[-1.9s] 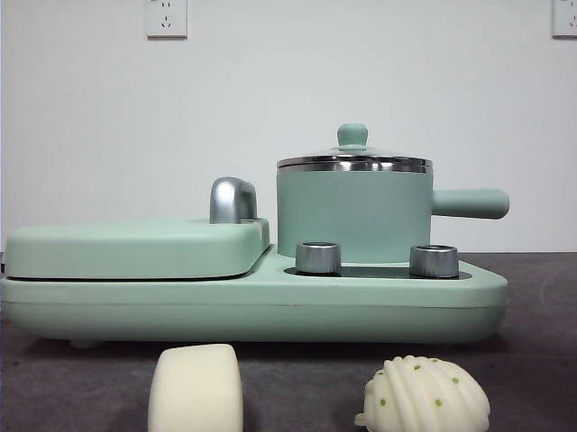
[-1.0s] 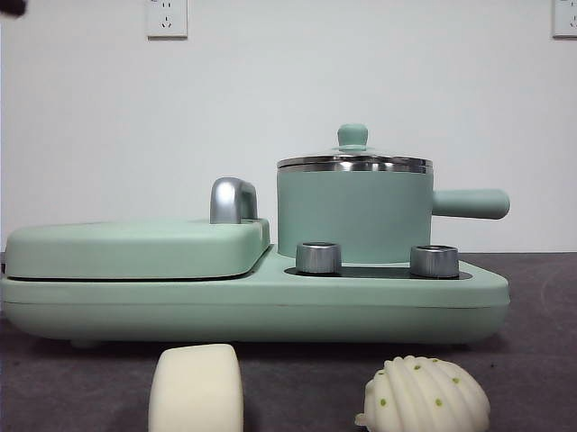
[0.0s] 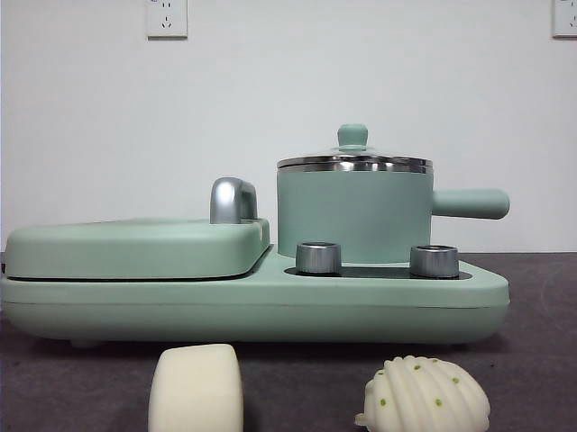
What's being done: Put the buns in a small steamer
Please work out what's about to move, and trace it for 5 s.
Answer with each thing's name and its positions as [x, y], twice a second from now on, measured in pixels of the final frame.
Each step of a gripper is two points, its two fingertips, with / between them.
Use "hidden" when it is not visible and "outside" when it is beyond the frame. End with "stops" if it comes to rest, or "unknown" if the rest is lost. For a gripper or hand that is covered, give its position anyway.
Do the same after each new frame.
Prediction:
glass lid with green knob: [354, 155] [354, 155] [354, 155] [354, 155] [354, 155] [354, 155] [354, 155] [354, 155] [353, 135] [305, 115] [240, 108]
left gripper: outside outside [129, 8]/[157, 0] [207, 39]/[249, 0] [266, 79]/[322, 31] [313, 109]/[371, 81] [333, 140]/[377, 126] [339, 147]/[369, 141] [339, 121]/[366, 117] [293, 100]/[318, 98] [231, 95]/[254, 93]

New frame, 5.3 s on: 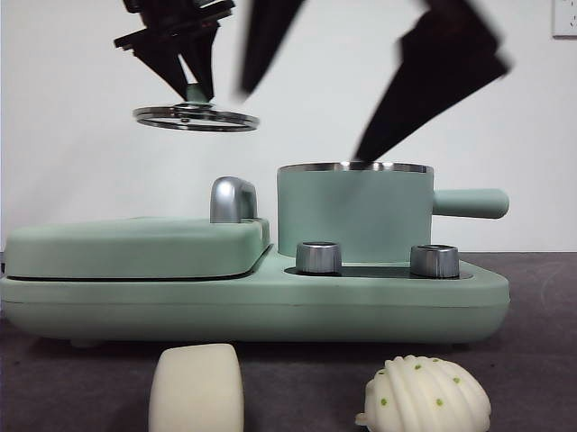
glass lid with green knob: [196, 113] [162, 116] [154, 117] [153, 117] [153, 117] [153, 117] [154, 117] [161, 116] [170, 114] stops
plain white bun: [196, 394] [196, 393] [205, 330] [300, 151] hidden hidden hidden hidden hidden hidden hidden
ridged bun with green specks: [425, 399] [425, 399] [425, 399] [425, 399] [425, 399] [425, 399] [425, 399] [425, 399] [425, 399] [426, 400] [393, 249]
left gripper: [188, 101]/[210, 100] [154, 104]/[177, 103] [146, 105]/[169, 104] [146, 105]/[169, 104] [146, 105]/[169, 104] [146, 105]/[169, 104] [146, 105]/[169, 104] [153, 104]/[176, 103] [162, 103]/[185, 102] stops
right gripper: [243, 95]/[357, 166] [116, 376]/[272, 363] [173, 310]/[238, 297] [283, 144]/[319, 141] [314, 174]/[354, 175] [313, 128]/[365, 136] [312, 68]/[371, 83] outside [427, 286]/[517, 291] [401, 406]/[474, 382] [376, 252]/[425, 236]

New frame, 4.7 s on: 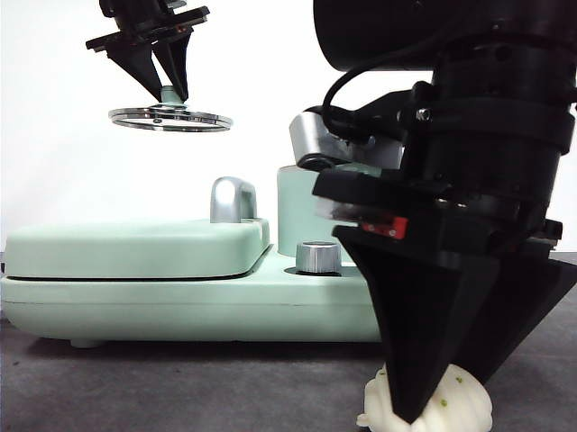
glass lid with green knob: [170, 114] [170, 114] [170, 114] [170, 114] [171, 114] [186, 113] [244, 106] [310, 99] [336, 106] [354, 132] [354, 143]
ridged bun with green specks: [426, 401] [372, 152] [371, 120] hidden hidden hidden hidden hidden hidden hidden hidden
left gripper: [162, 103]/[185, 102] [162, 103]/[185, 102] [162, 103]/[185, 102] [162, 103]/[185, 102] [163, 102]/[186, 102] [176, 101]/[199, 99] [232, 93]/[256, 90] [295, 83]/[322, 80] [320, 89]/[349, 85] [338, 115]/[368, 111] [340, 130]/[369, 126]
right gripper: [408, 422]/[464, 396] [356, 145]/[401, 135] [361, 117]/[388, 111] [374, 182]/[394, 181] [354, 164]/[416, 170] [366, 85]/[429, 94] outside outside outside outside outside

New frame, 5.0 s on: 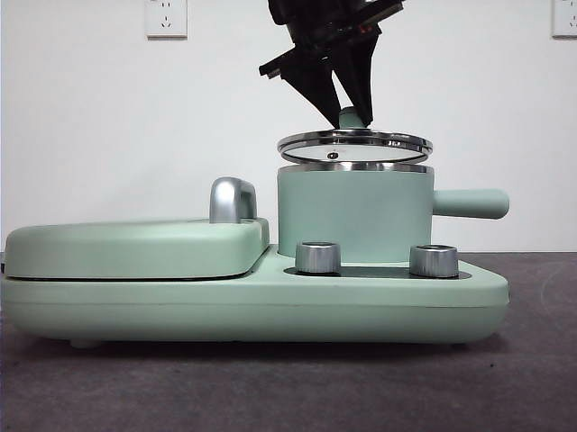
glass lid with green knob: [354, 142] [355, 151] stops
left gripper: [340, 130]/[369, 125] [340, 142]/[368, 137] [325, 143]/[380, 128] outside outside outside outside outside outside outside outside

